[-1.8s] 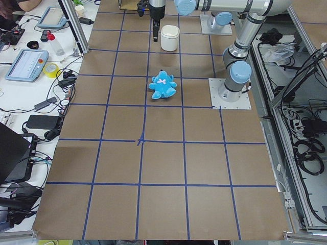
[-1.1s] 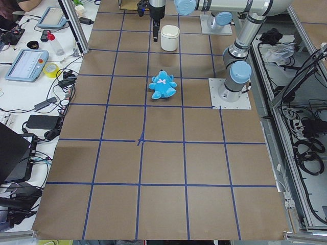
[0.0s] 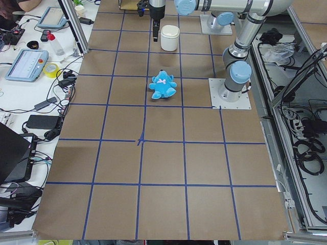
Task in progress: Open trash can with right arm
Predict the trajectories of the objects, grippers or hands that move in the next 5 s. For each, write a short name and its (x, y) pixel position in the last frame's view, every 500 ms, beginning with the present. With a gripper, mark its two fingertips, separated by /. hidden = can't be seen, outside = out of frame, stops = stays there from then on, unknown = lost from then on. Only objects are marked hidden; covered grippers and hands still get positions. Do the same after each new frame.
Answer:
robot's right gripper: outside (163, 10)/(166, 4) (167, 17)/(168, 14) (169, 24)/(169, 24) (171, 26)/(171, 26) (172, 27)/(172, 27) (172, 28)/(172, 28) (171, 25)/(171, 25) (168, 14)/(168, 14) (159, 3)/outside outside

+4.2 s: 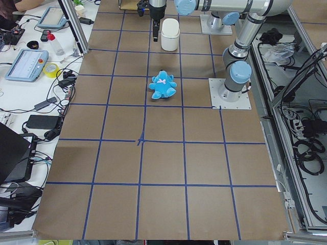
robot's right gripper: (164, 8)/(164, 7) outside outside outside outside outside outside stops

